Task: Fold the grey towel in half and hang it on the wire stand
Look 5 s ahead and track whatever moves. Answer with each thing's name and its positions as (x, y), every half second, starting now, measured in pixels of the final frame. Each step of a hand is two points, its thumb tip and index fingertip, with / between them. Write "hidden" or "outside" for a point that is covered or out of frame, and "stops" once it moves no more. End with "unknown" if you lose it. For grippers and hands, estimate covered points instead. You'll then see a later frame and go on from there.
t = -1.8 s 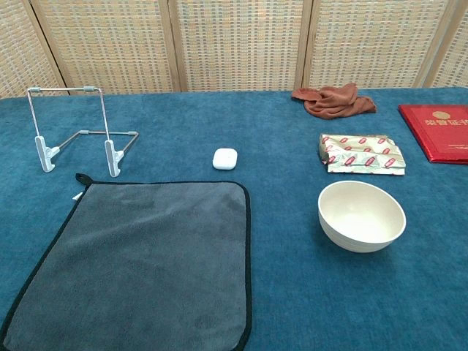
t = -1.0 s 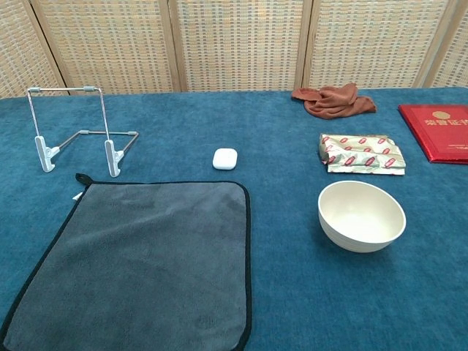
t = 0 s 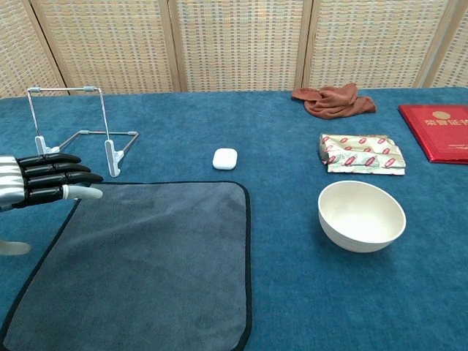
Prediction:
grey and blue towel: (143, 267) (143, 267) (143, 267) (143, 267) (143, 267) (142, 267) (142, 267) (153, 266) (170, 268) (181, 271) (189, 270)
silver and black robot hand: (29, 249)/(101, 195) (39, 250)/(110, 201) (48, 252)/(118, 211) (58, 245)/(120, 217) (62, 244)/(101, 232) (61, 244)/(78, 241) (69, 236)/(77, 236) (99, 220)/(106, 221) (141, 218)/(149, 220) (176, 222)/(184, 225) (194, 222)/(202, 224)

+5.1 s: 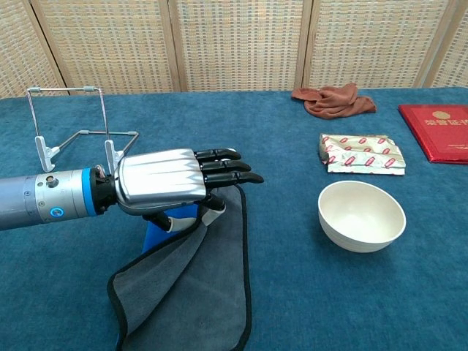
grey and blue towel: (190, 269) (190, 268) (182, 268) (179, 268) (181, 268) (181, 268) (181, 268) (181, 268) (182, 268) (184, 267) (187, 266)
silver and black robot hand: (197, 222)/(205, 224) (195, 218)/(249, 192) (164, 208)/(233, 164) (162, 201)/(229, 152) (156, 209)/(220, 166) (97, 258)/(137, 240) (74, 296)/(111, 276) (95, 296)/(126, 276) (104, 291)/(128, 277) (117, 276)/(133, 273) (149, 269)/(161, 269)

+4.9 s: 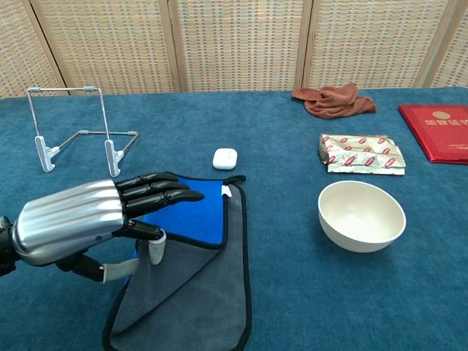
silver and black robot hand: (143, 264)/(154, 263) (173, 288)/(190, 290) (195, 301)/(248, 280) (195, 256)/(263, 209) (173, 175)/(205, 140) (167, 181)/(191, 154) (164, 188)/(182, 168) (160, 190)/(178, 176) (157, 191)/(175, 179) (154, 193)/(160, 183) (154, 180)/(157, 170)

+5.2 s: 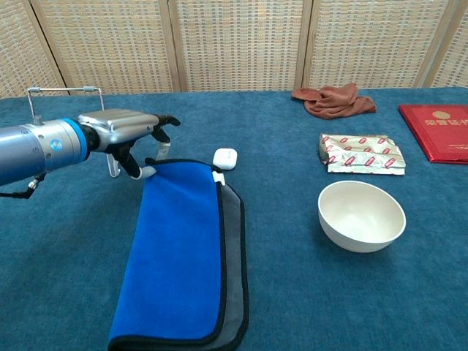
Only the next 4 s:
grey and blue towel: (181, 257) (172, 165) (146, 81) (110, 51) (75, 60) (65, 71) (63, 87) (66, 115) (67, 126)
silver and black robot hand: (155, 170)/(159, 160) (148, 80)/(154, 72) (116, 12)/(119, 0) outside outside outside outside outside outside

